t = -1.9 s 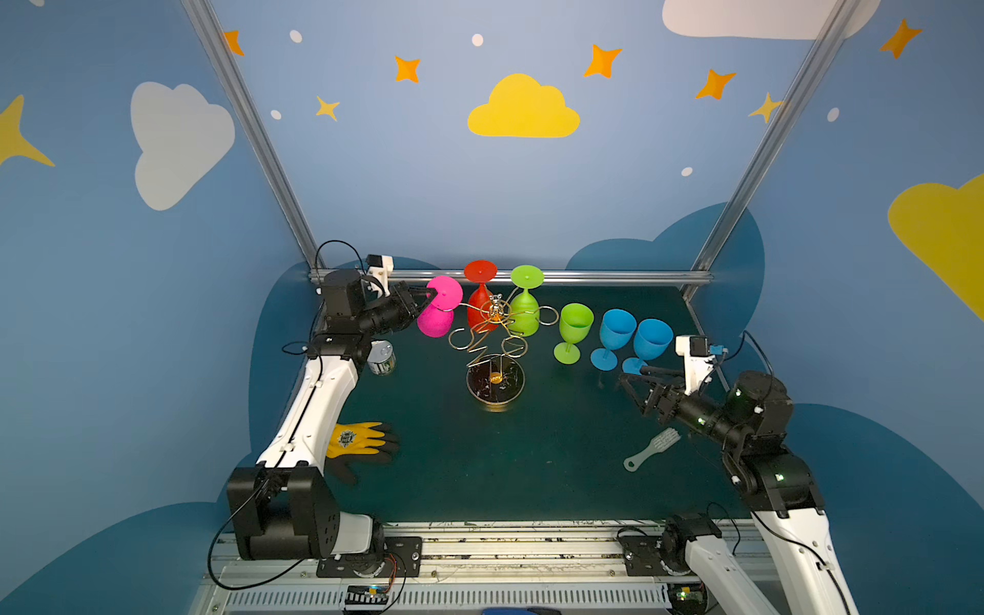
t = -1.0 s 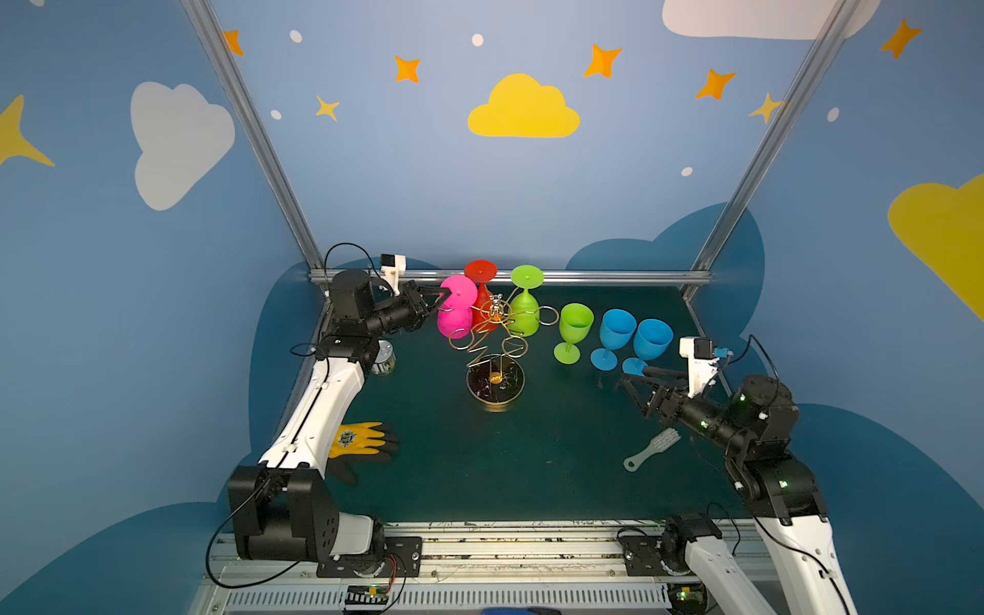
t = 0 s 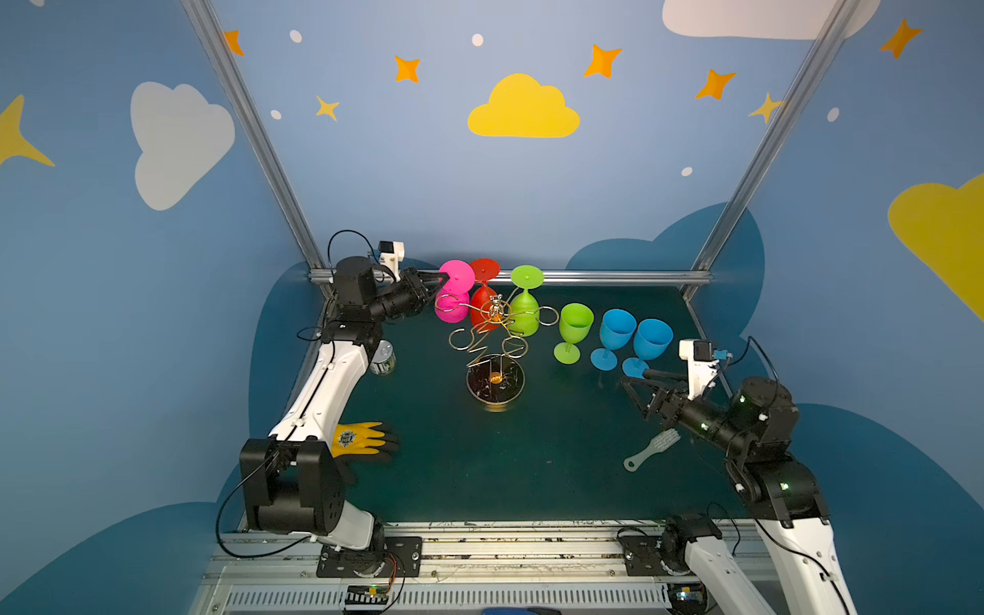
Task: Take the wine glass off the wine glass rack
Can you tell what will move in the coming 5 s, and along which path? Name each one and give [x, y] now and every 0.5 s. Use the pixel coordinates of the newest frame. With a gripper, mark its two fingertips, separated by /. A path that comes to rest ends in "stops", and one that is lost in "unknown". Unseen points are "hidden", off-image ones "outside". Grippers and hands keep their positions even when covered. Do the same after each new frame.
pink wine glass: [454, 292] [430, 266] [407, 240] [474, 259] [527, 295] [536, 302] [545, 309] [565, 324] [586, 347] [575, 360] [561, 365]
robot's left gripper: [446, 277]/[446, 277] [400, 272]/[400, 272] [373, 234]/[373, 234] [456, 253]/[456, 253] [504, 277]/[504, 277] [522, 288]/[522, 288] [527, 290]/[527, 290] [527, 293]/[528, 287] [511, 307]/[523, 326] [524, 312]/[535, 337] [527, 312]/[536, 335]
robot's right gripper: [623, 378]/[642, 372] [622, 378]/[642, 372] [619, 364]/[638, 355] [589, 345]/[607, 319] [567, 355]/[588, 315] [541, 338]/[561, 300] [533, 332]/[549, 304] [551, 346]/[567, 320] [572, 376]/[590, 357] [560, 380]/[576, 363] [543, 387]/[558, 371]

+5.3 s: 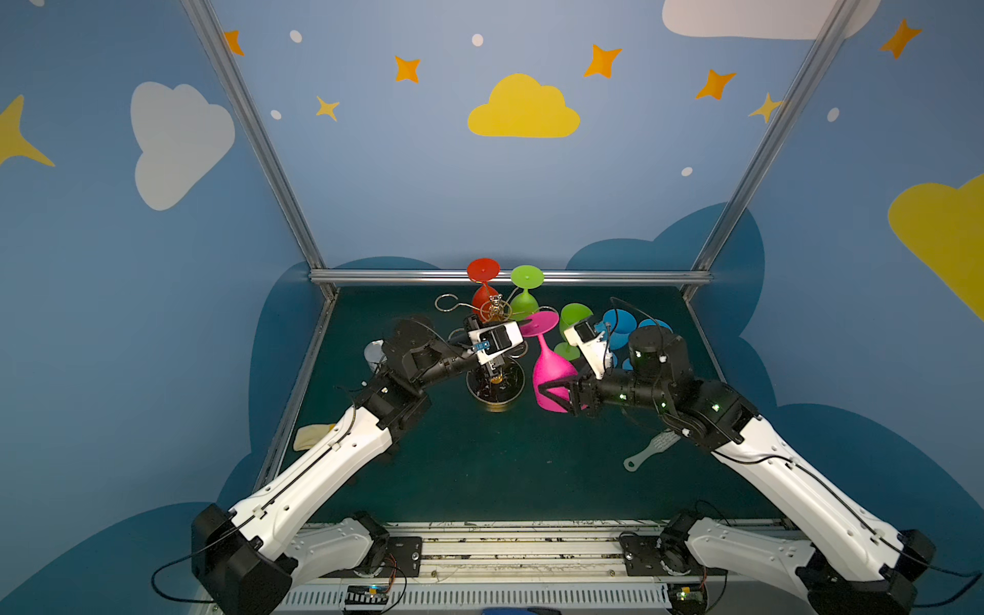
pink wine glass: [552, 367] [552, 352] [552, 340] [554, 344] [563, 344] [603, 355] [645, 395] [664, 401] [674, 388] [678, 371] [680, 369]
robot's left gripper: [530, 321]/[534, 329] [518, 319]/[518, 320] [499, 306]/[499, 306] [504, 313]/[505, 313] [503, 312]/[508, 318] [435, 291]/[471, 309] [375, 295]/[414, 297] [360, 298]/[398, 296] stops
robot's right gripper: [541, 388]/[555, 371] [552, 376]/[573, 355] [605, 380]/[629, 354] [582, 357]/[606, 338] [581, 341]/[581, 341] [637, 347]/[637, 347] [668, 402]/[668, 402] [686, 404]/[686, 404] [697, 388]/[697, 388] [697, 371]/[697, 372] [687, 369]/[702, 372]

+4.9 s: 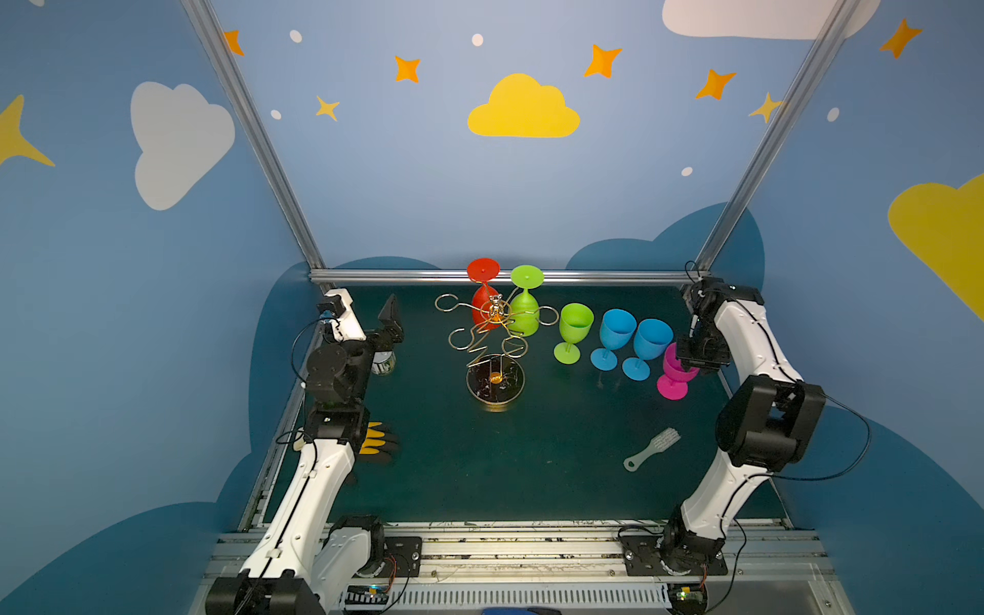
robot's left gripper: [353, 300]/[392, 297] [351, 301]/[390, 297] [360, 284]/[394, 279] [416, 268]/[435, 261] [444, 268]/[460, 260] [463, 276]/[480, 271] [464, 274]/[478, 269] [467, 271]/[474, 268] [469, 265]/[469, 265] [466, 265]/[467, 264] [465, 273]/[475, 267]
robot's right gripper: [687, 371]/[701, 373] [701, 347]/[723, 354] [674, 342]/[694, 348] [635, 349]/[652, 350] [615, 368]/[630, 369] stops

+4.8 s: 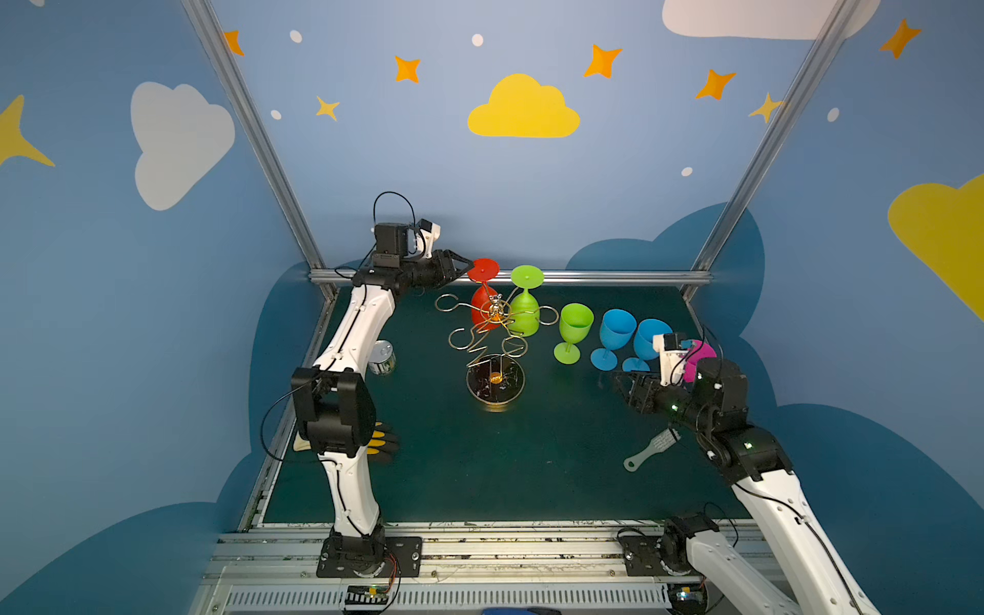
red wine glass: [484, 298] [485, 298] [485, 297] [482, 293] [478, 290] [476, 287] [476, 289] [488, 294] [493, 293] [497, 284] [492, 266]
robot's left gripper: [461, 271]/[472, 264] [472, 268]/[481, 264] [472, 269]/[475, 267] [472, 262]/[472, 262] [469, 262]/[469, 262] [467, 258]/[467, 258] [464, 260]/[464, 260] [477, 267]/[477, 267] [482, 266]/[482, 266] [486, 254]/[486, 254] [485, 237]/[485, 237]

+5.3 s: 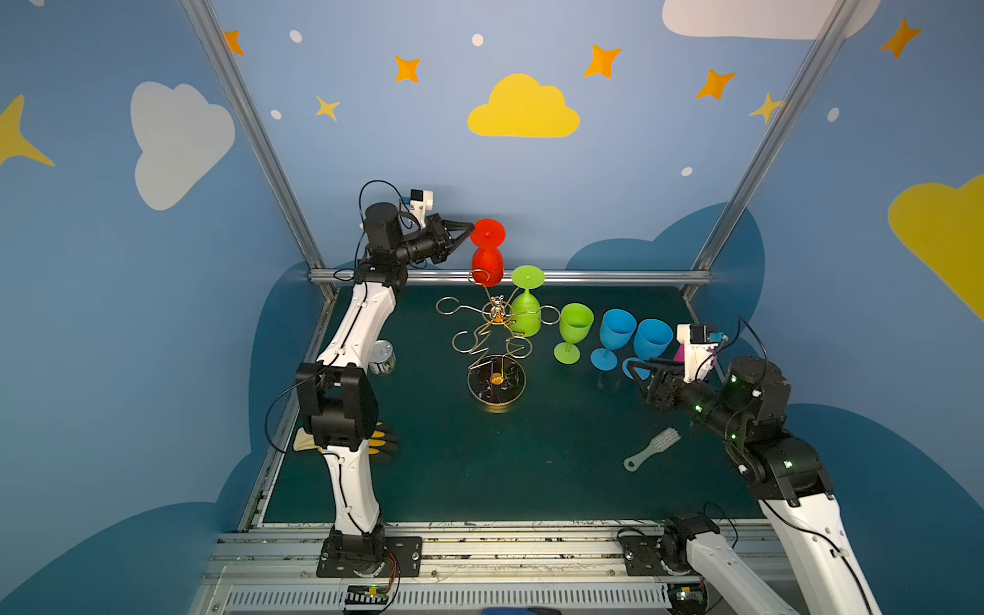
red wine glass: [487, 255] [485, 227] [495, 229] [514, 254] [533, 276] [542, 285] [546, 288] [566, 298] [586, 314] [584, 339] [569, 344]
robot's left gripper: [471, 226]/[471, 226] [461, 192]/[461, 192] [460, 194]/[460, 194] [488, 227]/[488, 227] [505, 243]/[505, 243] [517, 253]/[517, 253] [521, 255]/[521, 255] [523, 255]/[522, 253] [514, 257]/[523, 261] [527, 282]/[538, 309] [538, 286]/[546, 310]
robot's right gripper: [629, 363]/[647, 361] [627, 345]/[646, 340] [603, 331]/[619, 317] [574, 337]/[594, 302] [560, 329]/[582, 287] [542, 314]/[564, 276] [532, 310]/[553, 275] [539, 315]/[559, 284] [575, 336]/[598, 311] [570, 353]/[592, 336] [552, 361]/[572, 344]

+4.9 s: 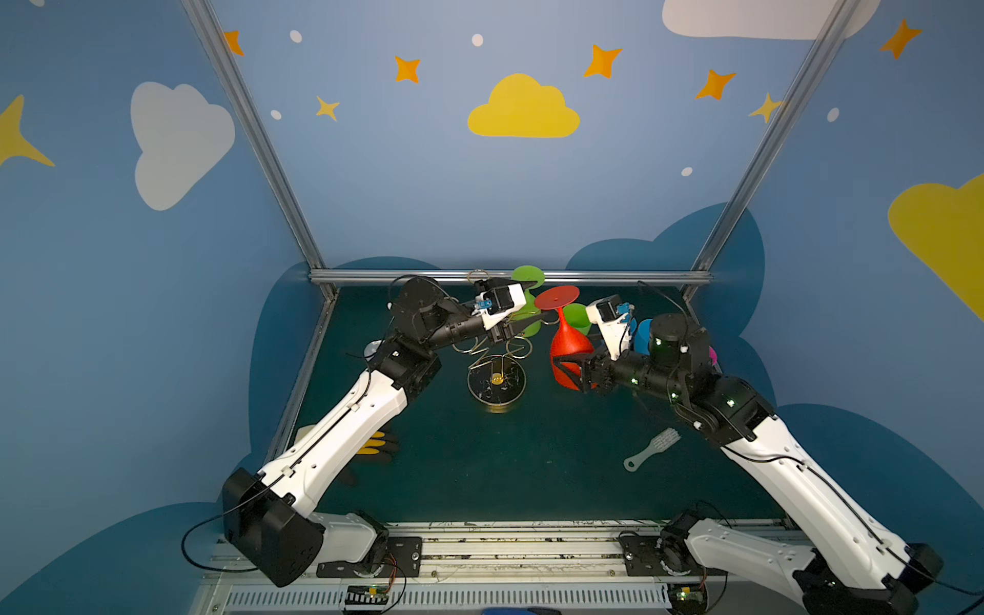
red wine glass: [569, 344] [568, 342] [566, 339] [567, 337] [566, 342] [593, 345] [597, 364] [593, 387] [575, 372] [569, 367] [569, 361]
robot's left gripper: [536, 283]/[545, 310] [538, 296]/[539, 296] [532, 301]/[532, 301] [517, 299]/[517, 300] [519, 308]/[519, 308] [495, 291]/[522, 315] [401, 293]/[442, 305] [370, 315]/[409, 316] [348, 317]/[387, 313] [340, 318]/[380, 313] [338, 319]/[378, 313]
robot's right gripper: [555, 359]/[576, 342] [548, 357]/[568, 342] [578, 358]/[600, 336] [610, 367]/[634, 346] [587, 346]/[594, 340] [611, 342]/[611, 342] [660, 373]/[660, 373] [613, 381]/[613, 381] [592, 366]/[592, 366] [581, 366]/[588, 364] [575, 355]/[586, 352]

